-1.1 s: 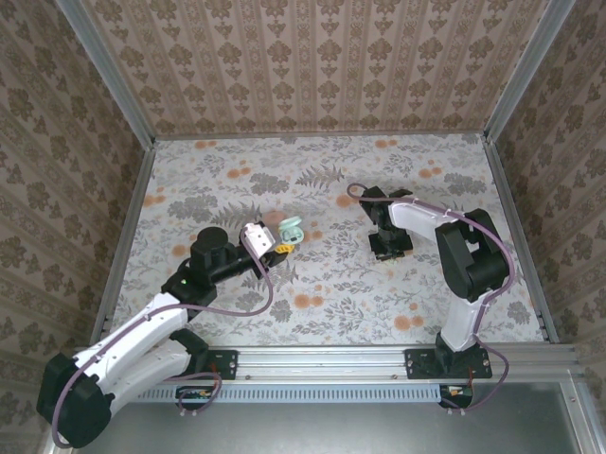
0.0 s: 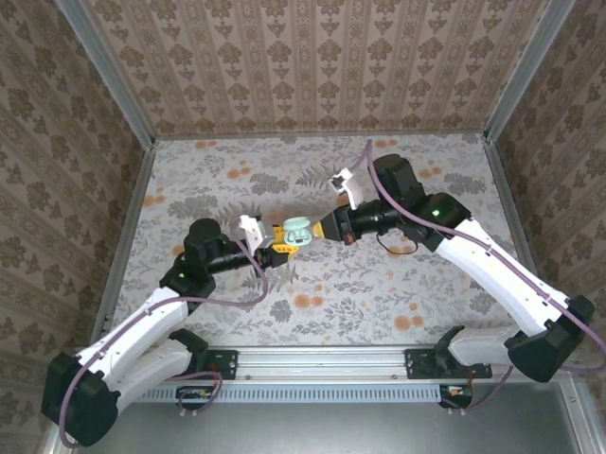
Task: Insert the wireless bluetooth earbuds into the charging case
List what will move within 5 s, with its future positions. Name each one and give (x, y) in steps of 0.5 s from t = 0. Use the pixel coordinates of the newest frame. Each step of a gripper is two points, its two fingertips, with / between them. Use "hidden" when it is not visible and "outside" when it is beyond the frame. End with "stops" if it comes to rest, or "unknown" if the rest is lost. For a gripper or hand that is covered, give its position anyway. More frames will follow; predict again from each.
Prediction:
mint green charging case: (297, 232) (299, 232) (299, 234) (300, 235) (301, 236) (302, 235) (301, 233) (300, 230) (301, 221) (305, 214) (303, 234)
small wireless earbud: (312, 233) (303, 238) (303, 241) (304, 243) (306, 245) hidden hidden hidden hidden hidden hidden
robot's left gripper: (293, 236)/(296, 245) (295, 238)/(297, 246) (296, 239)/(298, 247) (296, 240)/(299, 249) (297, 241)/(300, 250) (298, 241)/(301, 250) (298, 235)/(300, 244) (296, 230)/(300, 238) (296, 226)/(299, 234) (275, 223)/(295, 253) (240, 232)/(268, 254)
robot's right gripper: (317, 228)/(318, 228) (306, 234)/(307, 234) (305, 236)/(307, 235) (305, 238)/(313, 233) (314, 223)/(322, 219) (299, 219)/(304, 218) (310, 231)/(320, 230) (301, 226)/(312, 231) (296, 222)/(301, 226) (307, 206)/(312, 212) (300, 234)/(306, 238)

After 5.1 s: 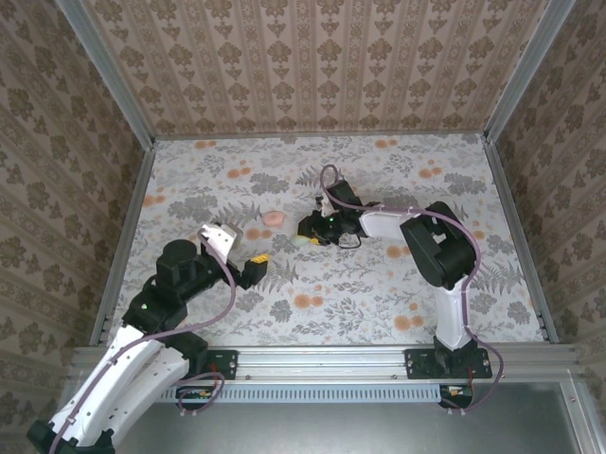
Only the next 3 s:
robot's left gripper: (237, 233)/(266, 255) (234, 235)/(264, 255) (232, 235)/(262, 254) (177, 231)/(211, 227) (163, 241)/(194, 231) (176, 229)/(209, 226) (181, 211)/(214, 209)
robot's right gripper: (298, 234)/(304, 238) (297, 234)/(307, 237) (314, 230)/(330, 231) (392, 203)/(426, 208) (415, 219)/(449, 224) (411, 211)/(444, 214) (410, 208)/(443, 211)

